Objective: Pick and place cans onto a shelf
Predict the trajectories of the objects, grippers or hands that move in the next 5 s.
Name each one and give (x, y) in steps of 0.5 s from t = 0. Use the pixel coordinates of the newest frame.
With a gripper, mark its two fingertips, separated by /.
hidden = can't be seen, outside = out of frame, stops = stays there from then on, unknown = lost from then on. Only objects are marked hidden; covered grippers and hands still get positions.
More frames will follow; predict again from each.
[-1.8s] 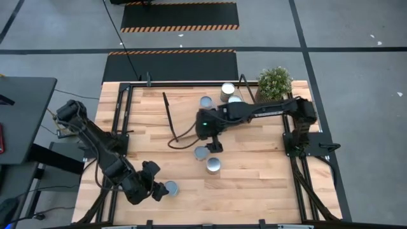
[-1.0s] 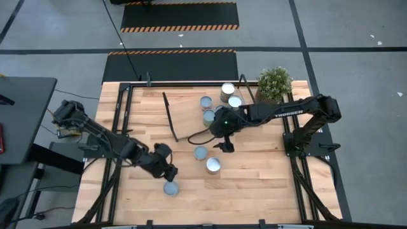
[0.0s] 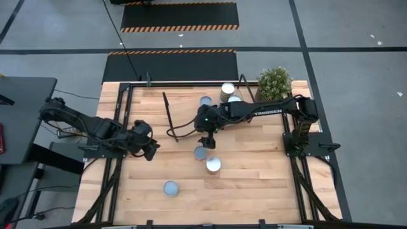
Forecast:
robot's left gripper: (157, 142)/(160, 146) (164, 147)/(167, 149) (166, 151)/(168, 153) (157, 150)/(163, 154) (151, 159)/(158, 159) (154, 170)/(162, 171) (154, 185)/(159, 187) (152, 197)/(157, 198) (156, 213)/(161, 215) (163, 217)/(169, 223) (169, 208)/(173, 212)
robot's right gripper: (198, 142)/(199, 128) (198, 144)/(197, 129) (202, 150)/(200, 134) (200, 145)/(198, 129) (212, 152)/(208, 136) (218, 154)/(214, 138) (222, 153)/(218, 136) (231, 150)/(228, 134) (232, 149)/(229, 133) (223, 148)/(220, 132) (207, 149)/(204, 133)

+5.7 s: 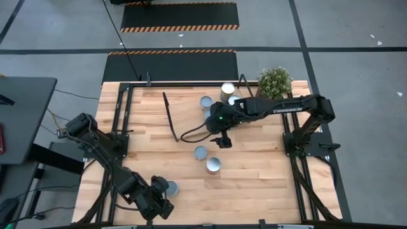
pale green can: (170, 189) (170, 189) (171, 188) (179, 178) (188, 170) (189, 167) (194, 159) (197, 157) stops
robot's left gripper: (162, 204)/(169, 210) (159, 200)/(170, 209) (163, 194)/(173, 204) (171, 184)/(177, 191) (180, 172)/(184, 177) (182, 167)/(187, 173) (187, 164)/(191, 169) (185, 164)/(188, 166) (193, 167)/(194, 168) (194, 169)/(196, 170) (184, 168)/(185, 169)
robot's right gripper: (211, 142)/(207, 124) (216, 136)/(214, 118) (218, 133)/(216, 114) (217, 132)/(215, 114) (216, 133)/(214, 115) (212, 136)/(210, 117) (214, 135)/(212, 117) (215, 146)/(211, 128) (210, 144)/(207, 127) (200, 152)/(196, 134) (199, 158)/(194, 141)

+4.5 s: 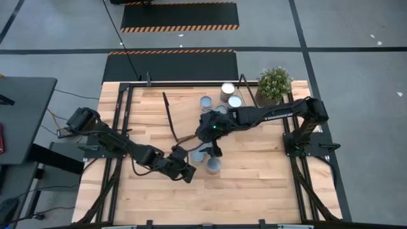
robot's left gripper: (194, 169)/(196, 170) (184, 168)/(185, 169) (178, 157)/(179, 158) (182, 155)/(183, 156) (184, 150)/(186, 151) (185, 150)/(186, 152) (185, 147)/(187, 149) (185, 145)/(188, 149) (185, 145)/(189, 149) (185, 148)/(189, 152) (185, 149)/(189, 152)
robot's right gripper: (200, 152)/(196, 134) (199, 158)/(194, 141) (196, 158)/(190, 141) (205, 153)/(199, 137) (195, 125)/(194, 108) (202, 107)/(204, 93) (197, 108)/(198, 93) (199, 116)/(199, 101) (204, 108)/(203, 93) (209, 114)/(208, 98) (212, 112)/(211, 97)

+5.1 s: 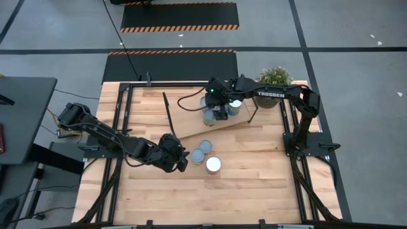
orange label can: (214, 166) (214, 166) (214, 166) (214, 166) (214, 166) (214, 166) (214, 166) (214, 166) (214, 166) (214, 165) (212, 156)
robot's left gripper: (186, 149)/(189, 152) (186, 154)/(189, 157) (186, 154)/(189, 157) (182, 161)/(188, 166) (181, 169)/(186, 173) stops
robot's right gripper: (213, 112)/(212, 97) (210, 110)/(210, 94) (200, 143)/(195, 127) (207, 157)/(201, 141) (221, 163)/(214, 147) (235, 161)/(227, 146) (236, 152)/(231, 135) (225, 160)/(219, 143) (223, 168)/(215, 153) (216, 175)/(208, 159) (218, 164)/(212, 151)

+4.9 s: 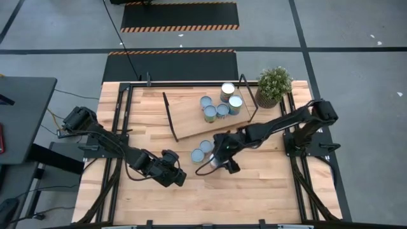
orange label can: (216, 162) (198, 135) (195, 125) (196, 119) stops
blue label can: (235, 105) (235, 105) hidden hidden hidden hidden (235, 105) (235, 105) (235, 105) (234, 105) (228, 95)
robot's right gripper: (218, 168)/(212, 155) (198, 139)/(196, 124) (190, 125)/(192, 112) (194, 126)/(194, 112) (196, 123)/(198, 107) (203, 141)/(199, 125) (215, 127)/(215, 111) (226, 104)/(231, 90) (232, 109)/(238, 96) (233, 109)/(237, 97) (230, 99)/(234, 87)

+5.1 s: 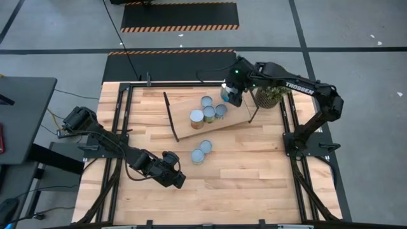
blue label can: (227, 93) (203, 98) (189, 98) (191, 101) (193, 103) stops
robot's right gripper: (228, 96)/(233, 84) (206, 101)/(209, 86) (189, 102)/(191, 88) (189, 103)/(193, 92) (191, 105)/(196, 94) (191, 107)/(196, 94) (190, 102)/(194, 88) (188, 121)/(186, 105) (215, 146)/(209, 131) (217, 153)/(210, 138) (213, 155)/(206, 140)

